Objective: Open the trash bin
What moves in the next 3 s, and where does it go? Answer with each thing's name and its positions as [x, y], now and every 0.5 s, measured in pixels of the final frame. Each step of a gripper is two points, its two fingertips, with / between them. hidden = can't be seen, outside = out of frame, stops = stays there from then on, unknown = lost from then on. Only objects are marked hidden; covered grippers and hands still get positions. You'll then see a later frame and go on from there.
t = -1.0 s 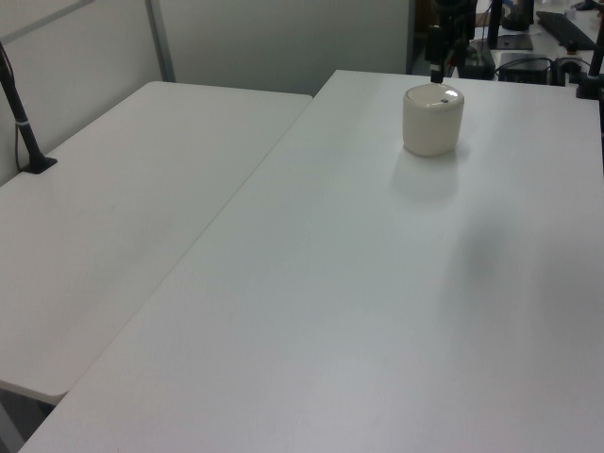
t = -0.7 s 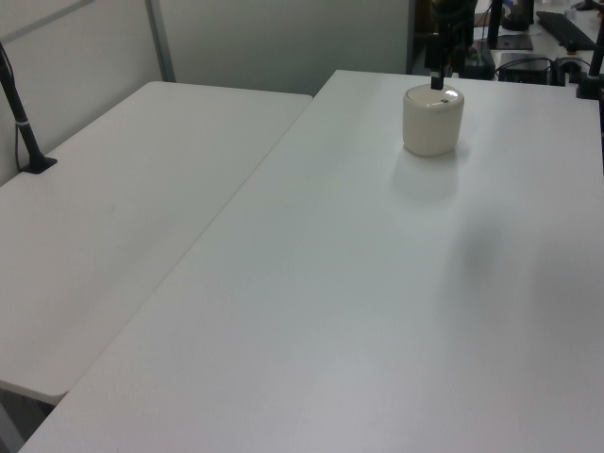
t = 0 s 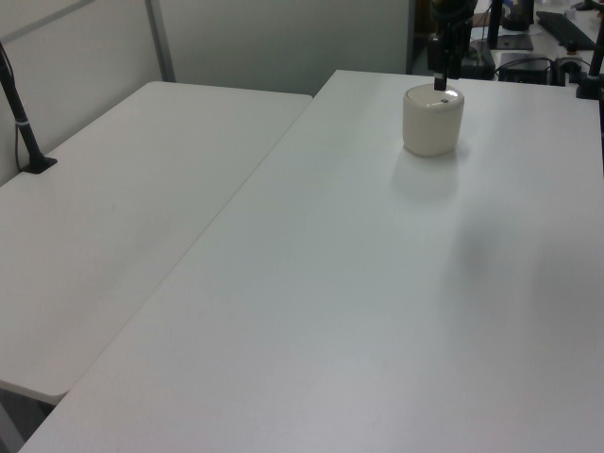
white trash bin lid: [433, 94] [433, 94] [433, 94] [433, 94] [433, 95] [432, 88] [425, 75]
gripper: [454, 78]/[440, 90] [438, 73]/[438, 73] [446, 61]/[445, 61] [440, 95]/[440, 96] [441, 99]/[440, 99] [446, 83]/[442, 84] [452, 77]/[440, 90]

